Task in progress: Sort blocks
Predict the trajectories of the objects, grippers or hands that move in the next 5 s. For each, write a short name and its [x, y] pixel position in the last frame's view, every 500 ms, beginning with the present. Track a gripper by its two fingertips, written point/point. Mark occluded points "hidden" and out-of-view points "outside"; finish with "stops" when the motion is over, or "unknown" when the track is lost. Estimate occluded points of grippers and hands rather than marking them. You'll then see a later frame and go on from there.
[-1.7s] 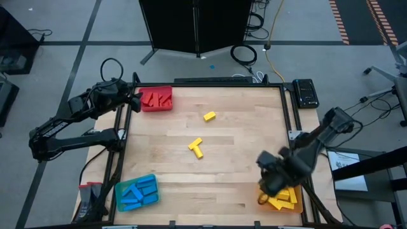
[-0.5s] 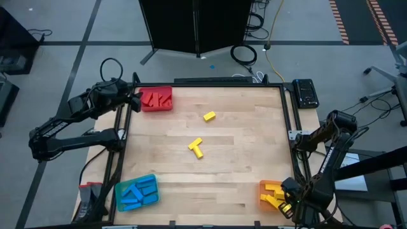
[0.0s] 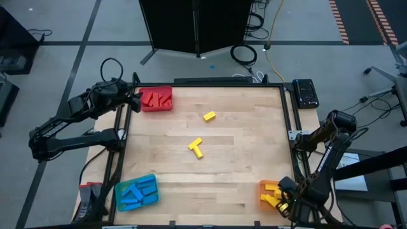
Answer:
short yellow rectangular block: [209, 116] [209, 116] [209, 116] hidden [209, 116] [209, 117] hidden hidden [264, 173] [268, 190] hidden
robot's right gripper: [287, 205]/[295, 198] [241, 168]/[248, 160] [211, 113]/[213, 102] [203, 117]/[201, 108] [210, 121]/[207, 113] [211, 122]/[209, 115] [210, 117]/[209, 113] [233, 131]/[234, 125] [268, 172]/[271, 167] [270, 195]/[272, 191] [268, 193]/[270, 189]

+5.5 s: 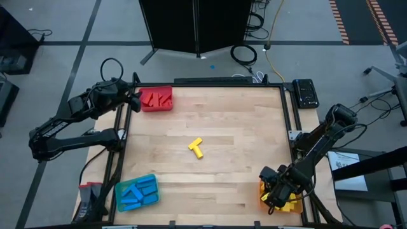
robot's right gripper: [266, 193]/[271, 186] [257, 191]/[263, 181] [210, 143]/[217, 134] [194, 147]/[201, 138] [197, 153]/[204, 145] [196, 157]/[203, 149] [199, 156]/[202, 152] [215, 150]/[218, 146] [260, 174]/[264, 171] [274, 193]/[278, 190] [271, 195]/[275, 193]

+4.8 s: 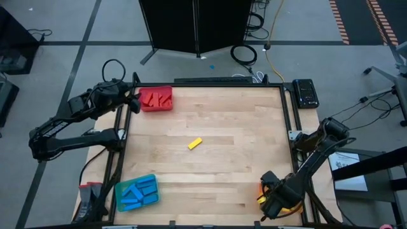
long thin yellow block: [195, 143] [195, 143] [195, 143] [195, 143] [195, 143] [195, 143] [195, 143] hidden hidden [259, 156] [276, 180]
robot's right gripper: [274, 194]/[278, 191] [268, 196]/[278, 189] [254, 191]/[264, 182] [209, 142]/[214, 130] [189, 137]/[186, 124] [194, 148]/[189, 137] [197, 147]/[194, 140] [195, 142]/[194, 139] [220, 130]/[220, 126] [256, 156]/[257, 152] [274, 181]/[275, 178]

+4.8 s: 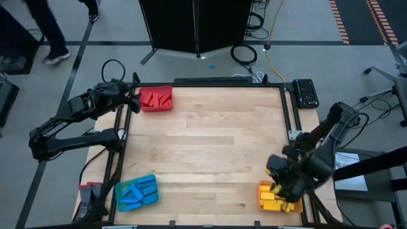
long thin yellow block: [273, 173] [280, 190] [279, 195] [278, 198] [276, 201] stops
robot's left gripper: [132, 88]/[141, 94] [132, 88]/[141, 93] [132, 88]/[141, 93] [138, 85]/[145, 91] [102, 70]/[108, 78] [82, 95]/[82, 108] [119, 101]/[119, 112] [139, 110]/[140, 119] [145, 109]/[147, 117] [159, 119]/[159, 126] [159, 130]/[158, 139]
robot's right gripper: [270, 172]/[271, 168] [278, 192]/[279, 189] [276, 196]/[279, 190] [267, 189]/[272, 181] [298, 123]/[296, 106] [312, 169]/[302, 154] [301, 165]/[290, 153] [290, 163]/[281, 152] [273, 156]/[268, 145] [271, 152]/[266, 141] [263, 147]/[260, 137]

